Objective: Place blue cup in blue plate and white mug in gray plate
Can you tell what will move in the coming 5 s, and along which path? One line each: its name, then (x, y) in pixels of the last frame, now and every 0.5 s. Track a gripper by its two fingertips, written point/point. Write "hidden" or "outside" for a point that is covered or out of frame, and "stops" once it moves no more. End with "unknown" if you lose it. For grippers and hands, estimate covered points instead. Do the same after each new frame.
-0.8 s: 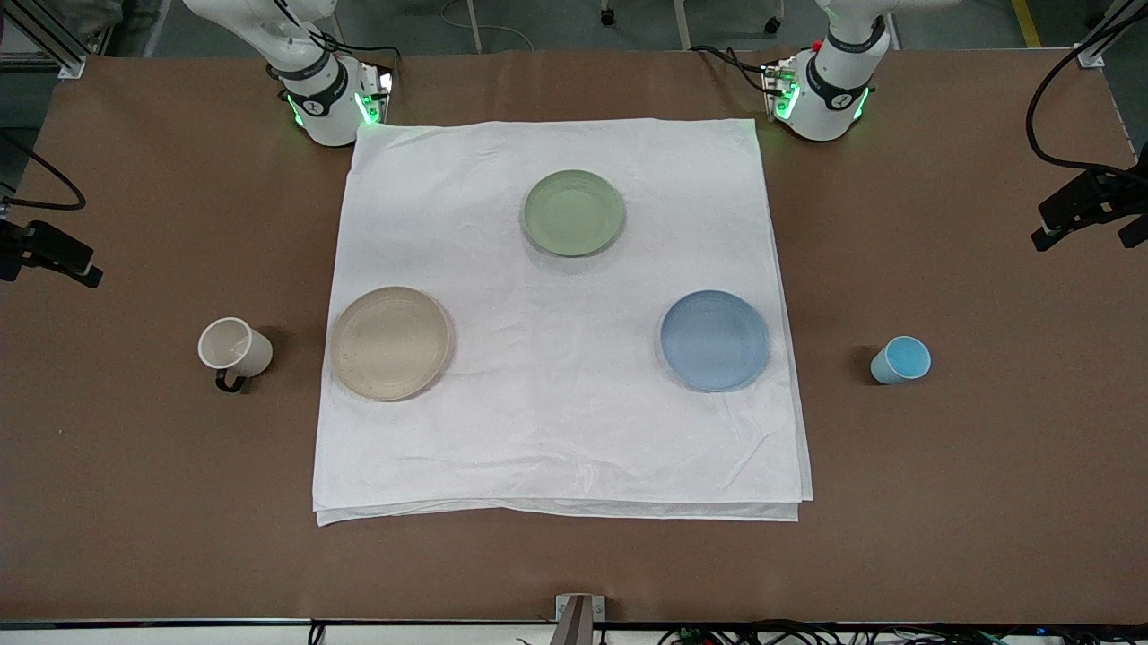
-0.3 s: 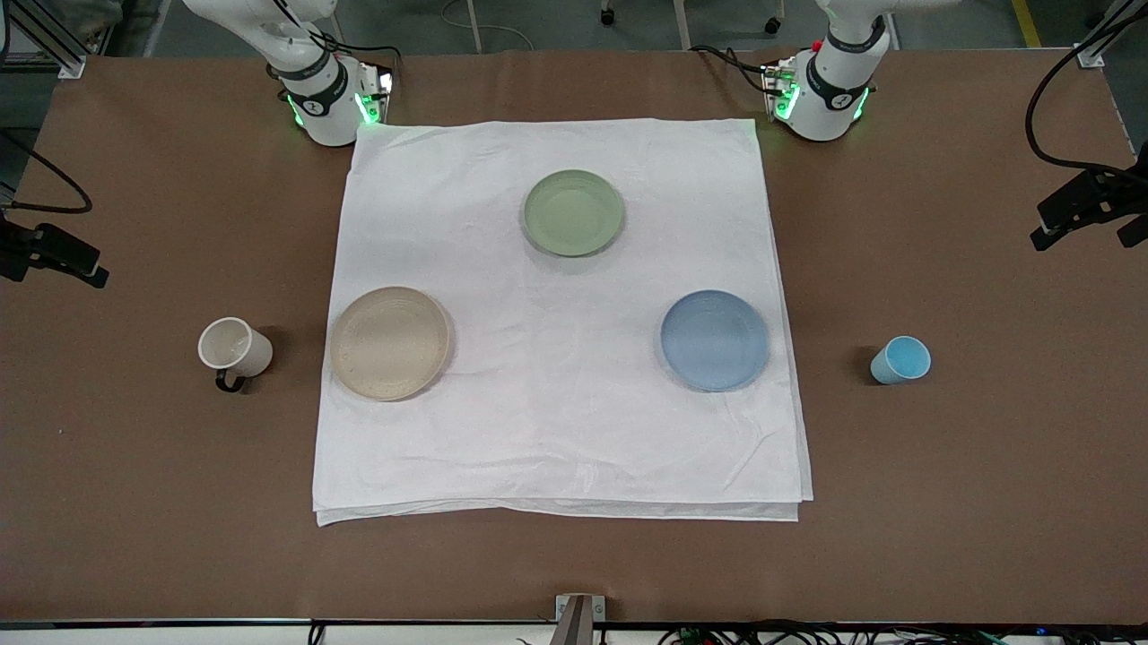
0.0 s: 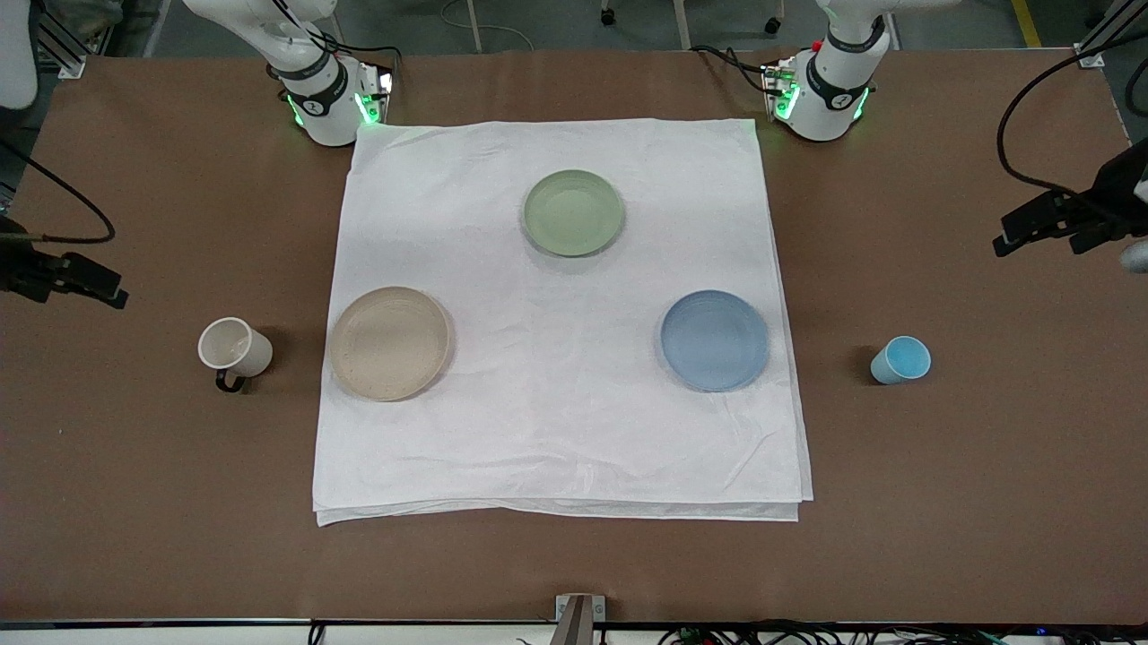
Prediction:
blue cup: (900, 360) (900, 360) (900, 360) (900, 360) (900, 360) (878, 353) hidden hidden hidden (726, 342) (726, 342)
white mug with black handle: (235, 349) (235, 349) (235, 349) (235, 349) (235, 349) (235, 349) (235, 349) (235, 349) (291, 338) (356, 331) (377, 330)
robot's left gripper: (999, 250)/(1070, 248) (923, 311)/(981, 306) (878, 348)/(928, 340) (869, 358)/(911, 351) (878, 357)/(892, 355) (885, 358)/(887, 358) (770, 333)/(773, 333) (710, 335)/(712, 334) (698, 345)/(709, 342) (725, 338)/(775, 322) (873, 288)/(941, 277)
robot's right gripper: (51, 296)/(122, 301) (145, 376)/(202, 382) (181, 384)/(231, 390) (192, 390)/(240, 395) (213, 382)/(259, 385) (223, 379)/(259, 382) (237, 380)/(248, 381) (233, 382)/(243, 382) (289, 374)/(299, 374) (367, 359)/(377, 359) (401, 365)/(410, 365)

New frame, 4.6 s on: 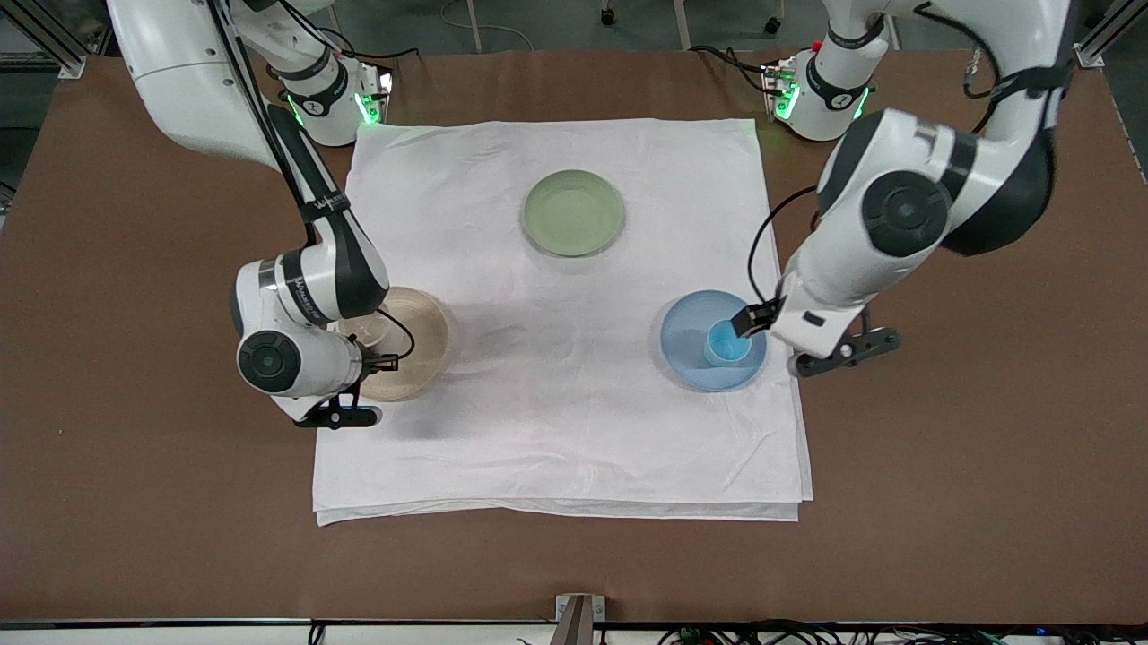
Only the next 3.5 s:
robot's left gripper: (751, 329)/(808, 312) (897, 282)/(967, 273) (968, 271)/(1044, 272) (998, 261)/(1076, 261) (998, 235)/(1078, 234) stops
robot's right gripper: (372, 363)/(381, 362) (399, 365)/(408, 365) (394, 364)/(403, 365) (360, 363)/(397, 368) (293, 352)/(349, 363) (93, 368)/(159, 384) outside/(59, 353) outside/(78, 321)

